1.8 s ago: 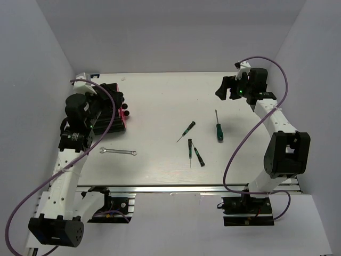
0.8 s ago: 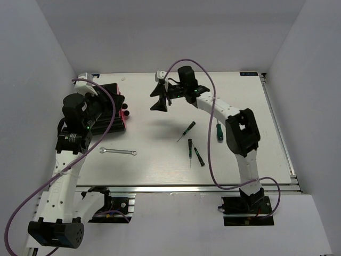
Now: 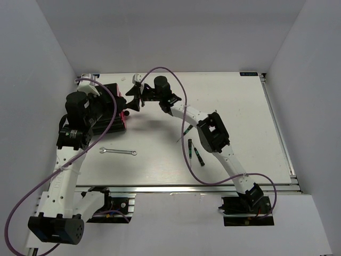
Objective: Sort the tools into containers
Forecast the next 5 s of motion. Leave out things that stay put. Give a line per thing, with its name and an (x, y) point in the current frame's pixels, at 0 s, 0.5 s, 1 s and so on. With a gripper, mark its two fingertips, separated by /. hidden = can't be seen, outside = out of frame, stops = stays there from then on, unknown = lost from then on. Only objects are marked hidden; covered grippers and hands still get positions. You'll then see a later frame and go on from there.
pink drawer with black knob: (106, 100) (106, 100) (109, 100) (117, 100) (125, 100) (129, 101) stops
robot's left gripper: (111, 103)/(125, 99) (112, 102)/(126, 99) (113, 102)/(127, 99) (113, 102)/(127, 98) (115, 106)/(128, 101) (117, 115)/(121, 111) (121, 152)/(126, 138) (123, 163)/(126, 148) (121, 158)/(122, 146) (121, 155)/(122, 148) (122, 154)/(123, 152)
robot's right gripper: (124, 106)/(126, 95) (122, 104)/(124, 94) (119, 103)/(120, 97) (122, 102)/(123, 97) (140, 101)/(141, 97) (144, 102)/(147, 94) (168, 92)/(175, 81) (189, 112)/(194, 104) (190, 115)/(195, 107) (190, 114)/(196, 107) (193, 113)/(198, 106)

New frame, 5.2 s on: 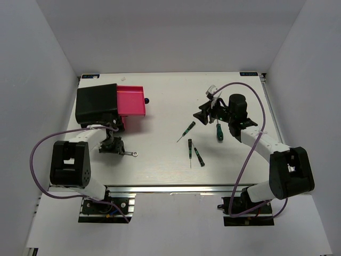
silver wrench: (119, 152) (126, 158) (146, 147) (162, 135) (173, 122) (176, 110) (153, 103) (134, 100) (130, 100) (130, 102) (131, 103)
robot's left gripper: (122, 154)/(123, 152) (128, 160)/(129, 158) (149, 150)/(150, 148) (168, 140)/(170, 138) (177, 125)/(178, 123) (178, 112)/(179, 110) (154, 102)/(156, 100) (136, 102)/(137, 100) (130, 104)/(132, 100) (135, 95)/(135, 95) (164, 91)/(171, 89)
robot's right gripper: (193, 114)/(199, 107) (194, 116)/(199, 109) (194, 116)/(199, 110) (196, 117)/(202, 110) (198, 116)/(203, 110) (198, 119)/(203, 113) (199, 120)/(204, 114) (199, 119)/(204, 114) (200, 120)/(205, 114) (198, 119)/(202, 115) (196, 110)/(196, 110)

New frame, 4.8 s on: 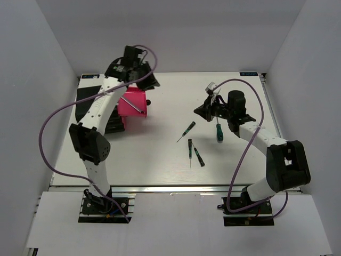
black drawer cabinet: (100, 109) (100, 109) (95, 109) (89, 109) (83, 109) (83, 109) (83, 109) (83, 109) (83, 109) (83, 109) (89, 113)
pink drawer with black knob: (132, 101) (131, 101) (127, 102) (120, 102) (114, 102) (113, 102) (113, 102) (113, 102) (113, 102) (114, 102) (119, 104)
pink drawer with black knob: (109, 107) hidden hidden hidden hidden hidden (92, 108) (92, 108) (92, 108) (92, 108) (97, 111)
silver wrench: (131, 103) (130, 104) (126, 105) (120, 105) (113, 105) (113, 105) (113, 105) (113, 105) (113, 105) (113, 104) (118, 105)
robot's left gripper: (154, 87)/(159, 85) (156, 111)/(165, 112) (141, 113)/(155, 115) (136, 109)/(151, 112) (129, 104)/(144, 105) (112, 82)/(126, 77) (71, 108)/(85, 95) (51, 112)/(65, 96) (48, 113)/(63, 98) (48, 116)/(63, 101) (49, 120)/(63, 105)
robot's right gripper: (194, 110)/(194, 110) (200, 111)/(200, 111) (203, 111)/(203, 111) (203, 113)/(203, 113) (204, 114)/(204, 114) (189, 118)/(193, 112) (151, 104)/(158, 101) (123, 96)/(135, 95) (124, 101)/(137, 101) (122, 104)/(135, 102) (131, 99)/(137, 99)

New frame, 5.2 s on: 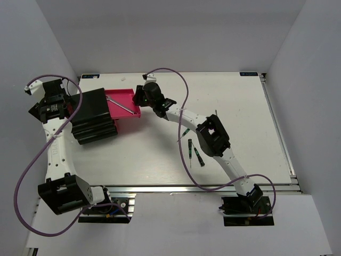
black drawer cabinet: (92, 115) (101, 115) (105, 115) (107, 116) (107, 115) (109, 113) (111, 111) stops
pink drawer with black knob: (121, 105) (131, 102) (135, 102) (135, 103) (130, 103) (124, 103) (124, 102) (124, 102) (122, 101) (117, 99) (116, 100)
pink drawer with black knob: (100, 113) (109, 112) (113, 112) (115, 112) (115, 112) (117, 111) (119, 110) stops
silver wrench: (121, 106) (131, 104) (134, 104) (134, 105) (129, 105) (124, 106) (124, 105) (124, 105) (124, 105) hidden hidden
robot's left gripper: (49, 121)/(63, 106) (62, 129)/(77, 116) (78, 124)/(91, 112) (85, 120)/(97, 109) (85, 117)/(96, 106) (87, 114)/(98, 103) (90, 110)/(100, 99) (90, 110)/(100, 99) (90, 109)/(100, 98) stops
robot's right gripper: (134, 98)/(139, 98) (145, 96)/(149, 95) (147, 96)/(151, 95) (147, 97)/(151, 96) (134, 97)/(142, 94) (126, 101)/(132, 98) (129, 96)/(132, 93) (154, 83)/(154, 83) (143, 108)/(143, 108) (130, 104)/(130, 104) (141, 111)/(144, 107)

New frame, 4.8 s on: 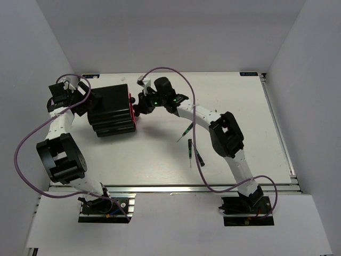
pink drawer with black knob: (119, 108) (119, 108) (119, 108) (119, 108) (119, 108) (125, 108) (138, 107) (141, 107) stops
small black-green screwdriver: (186, 131) (186, 131) (186, 131) (186, 131) (186, 131) (186, 131) (186, 131) (186, 131) (186, 131) (184, 130) (167, 106)
robot's right gripper: (135, 110)/(136, 109) (146, 109)/(148, 100) (136, 114)/(137, 103) (133, 110)/(134, 102) (133, 109)/(134, 104) (142, 108)/(142, 103) (155, 111)/(155, 101) (186, 110)/(184, 101) (194, 129)/(189, 121) (191, 128)/(190, 127) (175, 107)/(176, 106)

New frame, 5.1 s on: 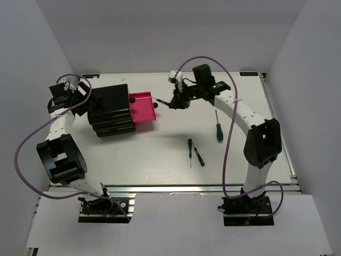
small black-green screwdriver: (164, 102) (153, 92) (145, 94) (144, 100) (147, 106) (148, 109) stops
small black-green screwdriver: (198, 155) (198, 155) (198, 155) (198, 155) (198, 155) (198, 155) (198, 155) (198, 155) (200, 147) (180, 109) (142, 99)
robot's right gripper: (169, 107)/(169, 105) (154, 99)/(156, 99) (147, 101)/(148, 101) (145, 106)/(149, 105) (150, 109)/(153, 105) (187, 138)/(194, 132) (198, 151)/(205, 146) (196, 155)/(204, 150) (202, 152)/(202, 152) (177, 104)/(178, 104) (140, 102)/(140, 102)

